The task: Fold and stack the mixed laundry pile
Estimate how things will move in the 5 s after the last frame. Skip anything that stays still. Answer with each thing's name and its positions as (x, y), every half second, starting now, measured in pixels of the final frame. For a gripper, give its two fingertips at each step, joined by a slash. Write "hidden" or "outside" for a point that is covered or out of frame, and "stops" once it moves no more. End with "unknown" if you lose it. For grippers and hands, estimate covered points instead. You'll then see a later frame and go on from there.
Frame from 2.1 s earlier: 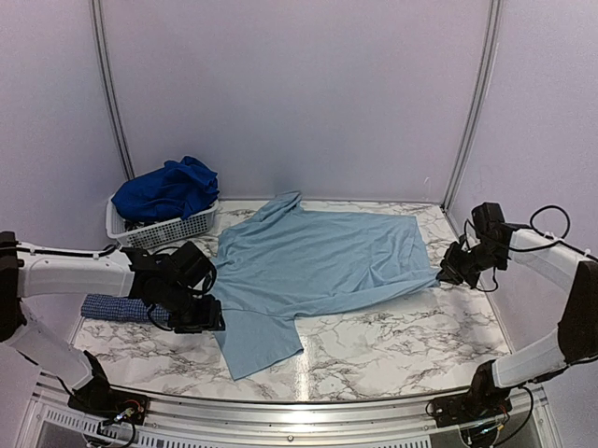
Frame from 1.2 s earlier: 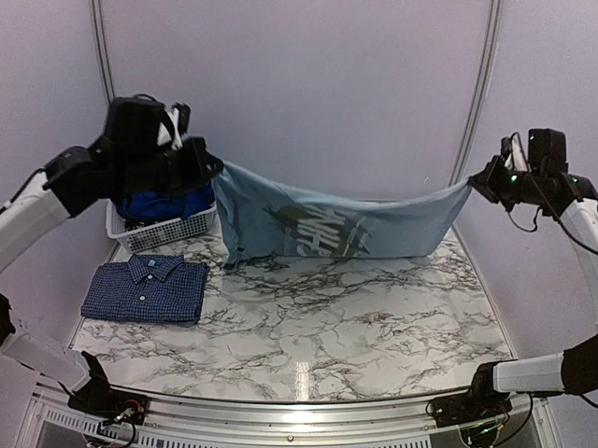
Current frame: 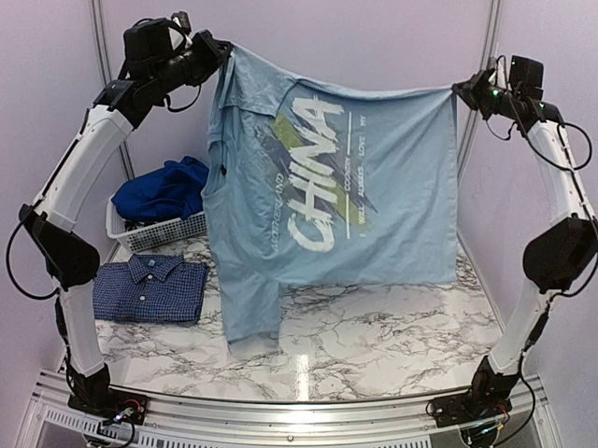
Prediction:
light blue T-shirt: (329, 189) (301, 125) (281, 242) (280, 244) (280, 244) (287, 250) (305, 269) (306, 288) stops
robot's left gripper: (228, 44)/(228, 44) (199, 68)/(199, 68) (187, 212)/(207, 199) (229, 253)/(262, 250) (242, 267)/(275, 267) (263, 283)/(296, 288) (247, 332)/(271, 340) (205, 351)/(233, 359) (236, 306)/(268, 317) (237, 289)/(267, 290) (240, 288)/(270, 288)
robot's right gripper: (454, 88)/(454, 88) (466, 108)/(466, 108) (459, 203)/(474, 222) (403, 203)/(417, 213) (368, 216)/(379, 222) (376, 233)/(388, 238) (405, 267)/(418, 274) (420, 310)/(434, 322) (401, 233)/(414, 240) (385, 241)/(399, 244) (388, 251)/(402, 253)

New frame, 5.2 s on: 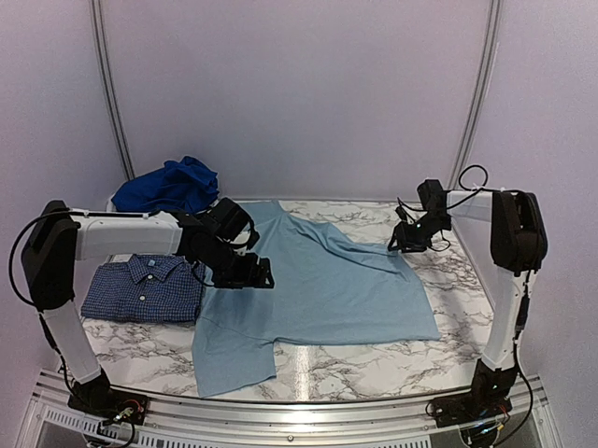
light blue T-shirt: (305, 289) (305, 289) (307, 288) (313, 285) (318, 284) (319, 278) (321, 267) stops
robot's left gripper: (243, 286)/(272, 285) (241, 282)/(270, 282) (240, 283)/(269, 283) (236, 285)/(265, 284) (233, 280)/(263, 279) (244, 277)/(273, 276) (245, 247)/(273, 242) (216, 261)/(249, 252) (205, 308)/(238, 295) (201, 309)/(233, 295) (200, 309)/(232, 296)
robot's right gripper: (389, 249)/(401, 251) (389, 247)/(398, 249) (397, 235)/(397, 235) (422, 221)/(425, 222) (414, 218)/(430, 222) (392, 250)/(406, 254) (396, 218)/(409, 223) (424, 245)/(437, 253) (440, 306)/(450, 313) (441, 313)/(450, 321) (441, 304)/(453, 316)

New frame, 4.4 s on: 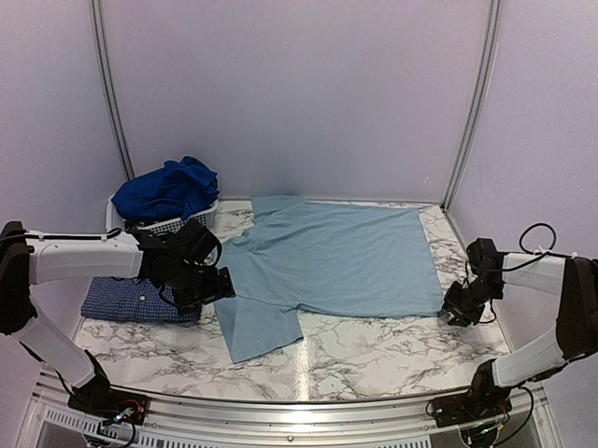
light blue T-shirt: (320, 266) (320, 266) (320, 266) (320, 266) (320, 266) (320, 267) (321, 268) (321, 270) (327, 260) (329, 255) (329, 253)
robot's left gripper: (201, 308)/(234, 294) (200, 309)/(232, 296) (196, 309)/(224, 297) (197, 321)/(227, 314) (209, 321)/(238, 316) (222, 322)/(228, 321) (224, 310)/(224, 310) (221, 307)/(221, 307) (238, 253)/(238, 253) (253, 237)/(253, 237) (256, 228)/(256, 228)
robot's right gripper: (441, 314)/(450, 322) (441, 304)/(454, 316) (445, 314)/(446, 314) (444, 314)/(444, 314) (444, 314)/(444, 315) (443, 314)/(444, 314) (444, 310)/(444, 310) (454, 304)/(454, 304) (460, 278)/(460, 278) (446, 270)/(446, 270) (446, 264)/(447, 264)

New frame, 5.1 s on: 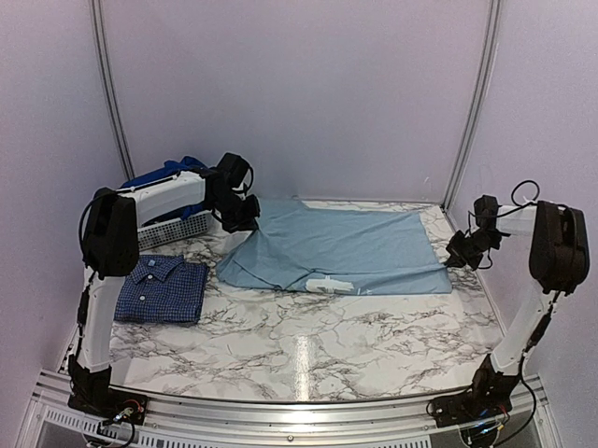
light blue T-shirt: (329, 252) (329, 252) (334, 263) (339, 273) (338, 281) stops
robot's left gripper: (256, 227)/(256, 227) (209, 250)/(230, 244) (217, 273)/(230, 269) (225, 300)/(225, 300) (222, 245)/(238, 242) (244, 256)/(258, 254) (251, 256)/(251, 256) (243, 230)/(243, 230) (271, 223)/(271, 223) (232, 226)/(249, 233) (232, 265)/(242, 265)
robot's right gripper: (447, 263)/(447, 263) (445, 268)/(460, 282) (444, 285)/(446, 285) (469, 305)/(469, 305) (462, 272)/(474, 283) (421, 279)/(432, 286) (410, 295)/(422, 301) (410, 295)/(421, 301) (410, 295)/(421, 301) (409, 293)/(421, 299) (406, 289)/(416, 294)

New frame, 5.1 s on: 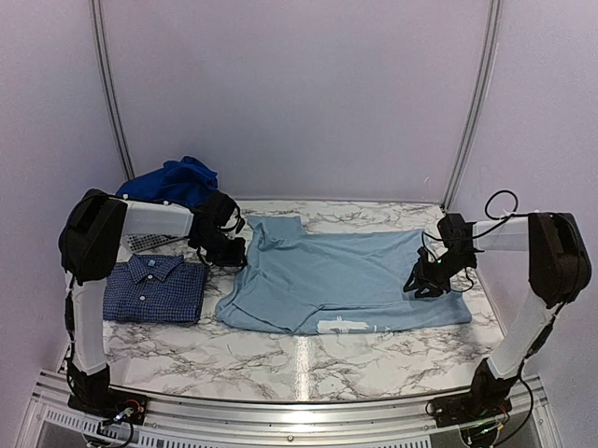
light blue T-shirt: (337, 280) (339, 280) (336, 278) (334, 277) (332, 282) (330, 291) (328, 301) (327, 303) (327, 303) (327, 302) (330, 300)
robot's left gripper: (239, 264)/(246, 264) (264, 261)/(264, 261) (252, 269)/(252, 269) (208, 247)/(221, 252) (248, 271)/(264, 277) (241, 305)/(255, 313) (235, 230)/(257, 234) (242, 222)/(264, 226) (249, 227)/(264, 229) (258, 219)/(258, 219) (244, 207)/(260, 206)
robot's right gripper: (404, 289)/(415, 295) (404, 290)/(414, 295) (404, 291)/(414, 297) (402, 290)/(413, 297) (400, 283)/(411, 288) (403, 307)/(414, 314) (422, 260)/(435, 267) (432, 258)/(446, 263) (427, 256)/(440, 259) (431, 255)/(431, 255) (431, 248)/(439, 251)

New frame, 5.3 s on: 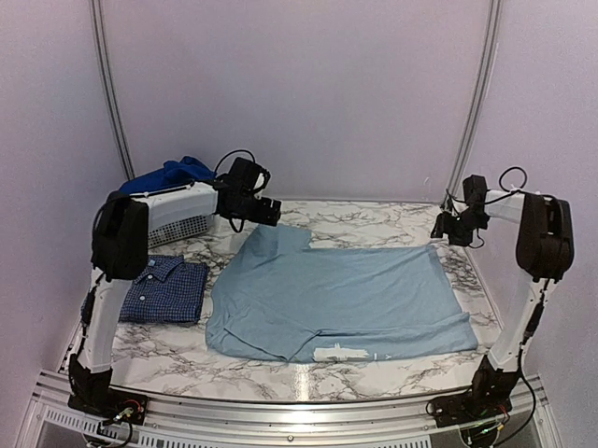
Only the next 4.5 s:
robot's left gripper: (250, 211)/(278, 216) (224, 271)/(244, 278) (226, 304)/(246, 307) (237, 301)/(255, 304) (246, 300)/(258, 303) (253, 304)/(253, 304) (242, 297)/(242, 297) (232, 291)/(232, 291) (221, 287)/(237, 288) (226, 329)/(244, 329)
robot's right gripper: (432, 235)/(449, 241) (440, 278)/(455, 285) (461, 307)/(474, 314) (463, 311)/(476, 318) (461, 311)/(474, 318) (465, 316)/(466, 316) (466, 316)/(466, 316) (466, 304)/(467, 304) (457, 285)/(470, 294) (422, 293)/(433, 300)

